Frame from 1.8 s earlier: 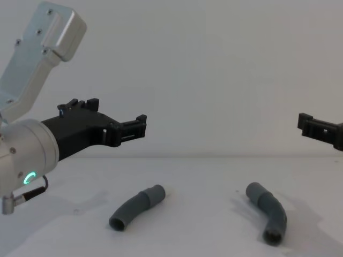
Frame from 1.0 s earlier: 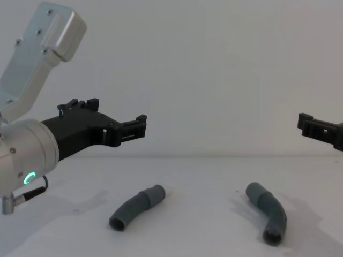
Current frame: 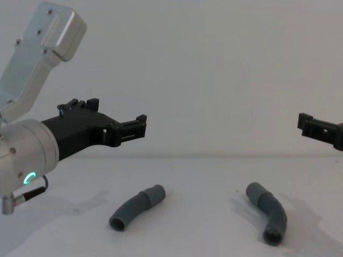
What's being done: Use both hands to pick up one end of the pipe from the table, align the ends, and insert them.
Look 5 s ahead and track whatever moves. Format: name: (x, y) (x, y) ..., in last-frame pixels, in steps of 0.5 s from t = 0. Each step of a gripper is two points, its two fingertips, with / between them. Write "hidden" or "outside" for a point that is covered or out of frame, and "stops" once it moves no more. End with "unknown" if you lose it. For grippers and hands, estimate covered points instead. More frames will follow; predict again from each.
robot's left gripper: (98, 103)/(143, 121) (98, 103)/(143, 121) (99, 119)/(142, 137) (104, 135)/(144, 156) (110, 143)/(148, 166) (116, 154)/(153, 176) (119, 164)/(156, 186) (119, 169)/(156, 189) (121, 174)/(158, 194) (122, 179)/(159, 198) (123, 184)/(160, 201)

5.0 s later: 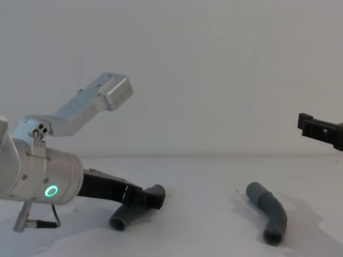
robot's left gripper: (123, 184)/(160, 201) (125, 188)/(161, 205) (128, 190)/(163, 207) (135, 193)/(159, 205) (138, 195)/(156, 204) (139, 196)/(154, 203) stops
robot's right gripper: (301, 116)/outside (301, 116)/outside (301, 116)/outside (301, 116)/outside (301, 116)/outside (301, 116)/outside (284, 110)/(332, 102) (262, 116)/(310, 107) (252, 153)/(299, 139) (254, 174)/(302, 163) (255, 188)/(303, 179)

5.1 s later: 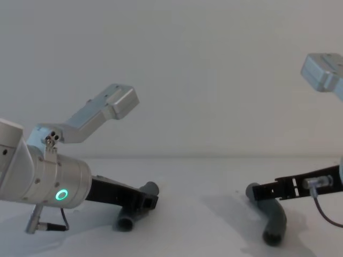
gray hose with white connector: (137, 204) (137, 204) (137, 204) (137, 204) (137, 204) (137, 204) (137, 204) (137, 193) (143, 156) (149, 140) (150, 140)
gray hose with open socket: (271, 211) (271, 211) (271, 211) (271, 211) (276, 210) (281, 210) (286, 209) (285, 190) (295, 157) (309, 133) (312, 131)
robot's left gripper: (139, 196)/(153, 203) (139, 196)/(153, 203) (139, 196)/(153, 203) (139, 196)/(153, 203) (139, 196)/(153, 203) (139, 196)/(153, 203) (139, 196)/(153, 203) (141, 183)/(155, 190) (150, 147)/(163, 155) (162, 131)/(173, 140) (163, 133)/(172, 143)
robot's right gripper: (256, 191)/(304, 182) (258, 198)/(306, 191) (260, 205)/(309, 198) (261, 208)/(309, 202) (269, 209)/(300, 204) (280, 208)/(290, 206) (281, 207)/(289, 206) (279, 186)/(286, 186) (291, 154)/(297, 153) (304, 129)/(310, 127) (311, 129)/(315, 126)

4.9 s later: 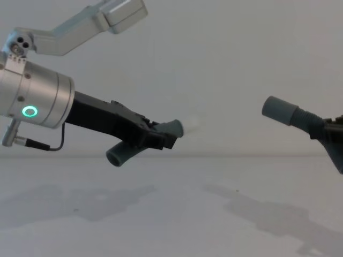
gray hose with white connector: (149, 139) (153, 143) (159, 148) (169, 158) (171, 162) (173, 161) (174, 158) (175, 156) (176, 156) (174, 158) (171, 159)
gray hose with open socket: (311, 127) (315, 146) (317, 162) (314, 169) (309, 171) (305, 168) (305, 165) (305, 165) (302, 165) stops
robot's left gripper: (163, 132)/(172, 142) (164, 136)/(172, 146) (176, 143)/(182, 154) (188, 156)/(192, 167) (190, 160)/(193, 172) (193, 158)/(195, 169) (192, 157)/(194, 168) (194, 154)/(195, 165) (195, 153)/(197, 164) (194, 157)/(195, 167) (190, 158)/(192, 168)
robot's right gripper: (310, 127)/(315, 124) (318, 147)/(320, 142) (327, 168)/(328, 162) (326, 175)/(326, 168) (320, 178)/(320, 171) (314, 173)/(315, 167) (313, 169)/(314, 163) (313, 169)/(314, 163) (309, 170)/(310, 164) (307, 168)/(308, 162) (309, 171)/(309, 165)

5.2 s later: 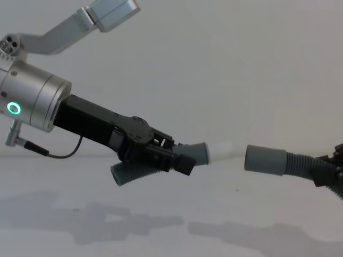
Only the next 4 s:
gray hose with white connector: (171, 159) (173, 160) (175, 160) (179, 161) (182, 163) (186, 165) (185, 166) (183, 168) (183, 168)
gray hose with open socket: (301, 168) (301, 168) (300, 167) (299, 166) (299, 163) (299, 161) (299, 160) stops
robot's left gripper: (190, 158)/(192, 168) (192, 159)/(194, 169) (195, 159)/(196, 169) (198, 159)/(200, 170) (201, 161)/(202, 172) (206, 162)/(208, 172) (206, 163)/(207, 174) (203, 165)/(205, 176) (202, 165)/(204, 176)
robot's right gripper: (310, 172)/(310, 166) (310, 173)/(310, 166) (309, 172)/(309, 166) (307, 170)/(307, 164) (307, 168)/(307, 161) (307, 167)/(307, 161) (308, 166)/(308, 160) (310, 166)/(310, 159) (311, 165)/(311, 159)

